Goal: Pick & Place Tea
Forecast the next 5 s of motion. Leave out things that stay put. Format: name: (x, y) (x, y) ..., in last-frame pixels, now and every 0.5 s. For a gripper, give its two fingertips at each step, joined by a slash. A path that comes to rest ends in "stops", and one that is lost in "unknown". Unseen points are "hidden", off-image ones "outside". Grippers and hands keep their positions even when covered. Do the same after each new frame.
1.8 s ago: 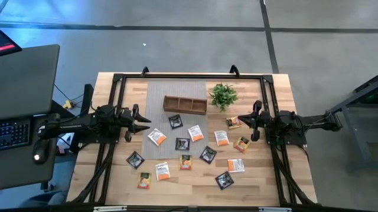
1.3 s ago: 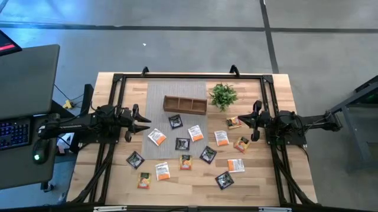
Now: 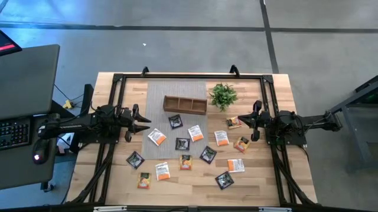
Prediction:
robot's left gripper: (151, 123)/(150, 128) (151, 123)/(150, 128) (151, 123)/(150, 128) (151, 122)/(150, 128) (151, 122)/(150, 127) (152, 116)/(153, 119) (154, 126)/(156, 129) (154, 129)/(156, 131) (155, 130)/(156, 133) stops
robot's right gripper: (237, 118)/(238, 117) (237, 118)/(238, 117) (237, 118)/(238, 117) (237, 118)/(238, 117) (237, 118)/(238, 117) (238, 116)/(239, 116) (245, 104)/(247, 101) (237, 114)/(238, 107) (224, 116)/(226, 109) (208, 118)/(210, 111) (202, 116)/(204, 109)

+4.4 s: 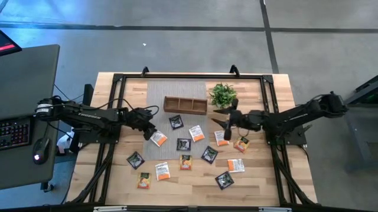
white and orange tea bag: (158, 138) (158, 138) (158, 138) (164, 132) (171, 114) (173, 105) stops
robot's left gripper: (156, 128)/(157, 131) (157, 130)/(158, 133) (157, 132)/(157, 132) (162, 124)/(162, 125) (169, 105)/(169, 105) (171, 96)/(171, 96) (172, 96)/(172, 96) (174, 95)/(173, 99) (172, 98)/(173, 104) (170, 105)/(171, 110) (169, 104)/(171, 110)
robot's right gripper: (210, 119)/(212, 112) (202, 116)/(204, 109) (201, 116)/(203, 109) (200, 116)/(202, 109) (200, 116)/(202, 109) (200, 116)/(202, 109) (200, 116)/(202, 109) (200, 116)/(202, 109) (199, 126)/(199, 119) (194, 133)/(194, 127) (197, 132)/(197, 128)

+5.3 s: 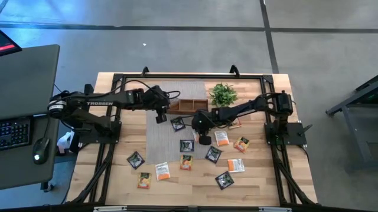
white and orange tea bag: (199, 134) (183, 113) (176, 105) (174, 104) stops
white and orange tea bag: (162, 171) (162, 171) (162, 171) (162, 171) (162, 171) (162, 171) (162, 171) (162, 171) (160, 173) (162, 158) (166, 134)
robot's left gripper: (169, 102)/(170, 108) (160, 90)/(162, 95) (157, 87)/(160, 93) (157, 88)/(160, 93) (157, 88)/(160, 94) (158, 129)/(156, 134) (156, 155)/(156, 160) (159, 164)/(160, 169) (158, 165)/(158, 167) (159, 157)/(159, 157) (169, 115)/(169, 115)
robot's right gripper: (198, 132)/(198, 131) (180, 106)/(180, 106) (172, 99)/(172, 99) (173, 102)/(173, 101) (172, 102)/(173, 96) (173, 117)/(173, 111) (172, 127)/(172, 121) (172, 133)/(172, 127) (172, 133)/(172, 127) (172, 133)/(172, 127) (179, 132)/(179, 127)

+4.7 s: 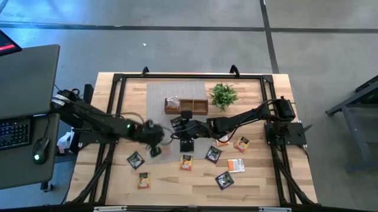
white and orange tea bag: (164, 147) (168, 126) (171, 105) stops
white and orange tea bag: (221, 138) (221, 138) (221, 138) (221, 138) (221, 138) hidden hidden hidden (176, 108) (174, 106) (172, 104)
robot's left gripper: (163, 138)/(163, 138) (171, 104)/(171, 104) (169, 98)/(169, 98) (170, 100)/(170, 102) (168, 94)/(169, 97) (166, 94)/(168, 97) (166, 93)/(168, 97) (164, 91)/(166, 95) (160, 85)/(162, 88) stops
robot's right gripper: (173, 134)/(173, 128) (183, 128)/(183, 123) (185, 125)/(185, 120) (185, 125)/(185, 120) (191, 130)/(192, 124) (222, 140)/(223, 134) (221, 138)/(221, 131) (220, 132)/(220, 131) (180, 106)/(180, 105) (172, 99)/(172, 99) (172, 102)/(173, 98)

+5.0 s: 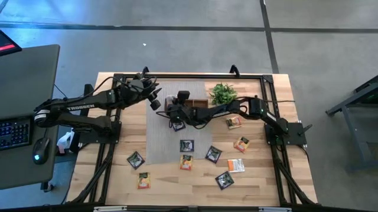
white and orange tea bag: (236, 165) (236, 165) (236, 165) (236, 165) (237, 165) (226, 152) (192, 117) (174, 105) hidden hidden hidden
robot's left gripper: (159, 84)/(161, 88) (158, 86)/(161, 89) (157, 88)/(160, 92) (158, 90)/(160, 94) (158, 90)/(160, 94) (158, 89)/(160, 93) (158, 89)/(161, 92) (158, 89)/(160, 92) (157, 91)/(159, 94) stops
robot's right gripper: (173, 101)/(173, 98) (178, 111)/(179, 105) (219, 143)/(220, 137) (241, 160)/(244, 156) (240, 164)/(244, 161) (236, 154)/(236, 154) (188, 111)/(188, 111) (178, 99)/(178, 99) (177, 98)/(176, 97) (175, 99)/(173, 95) (170, 108)/(170, 107)

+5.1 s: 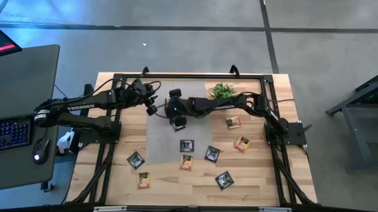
black tea bag: (212, 154) (212, 154) (212, 154) (212, 154) (212, 154) (212, 154) (212, 154) (203, 135) (186, 112) (185, 106) (186, 105)
robot's left gripper: (155, 92)/(158, 96) (155, 92)/(157, 96) (156, 93)/(158, 96) (156, 98)/(158, 102) (149, 104)/(150, 108) (150, 104)/(152, 107) stops
robot's right gripper: (169, 107)/(169, 106) (170, 110)/(170, 110) (173, 110)/(173, 110) (201, 113)/(201, 113) (202, 129)/(202, 128) (210, 149)/(210, 143) (212, 150)/(212, 146) (203, 137)/(203, 137) (180, 106)/(180, 106) (188, 99)/(188, 99) (189, 99)/(189, 98)

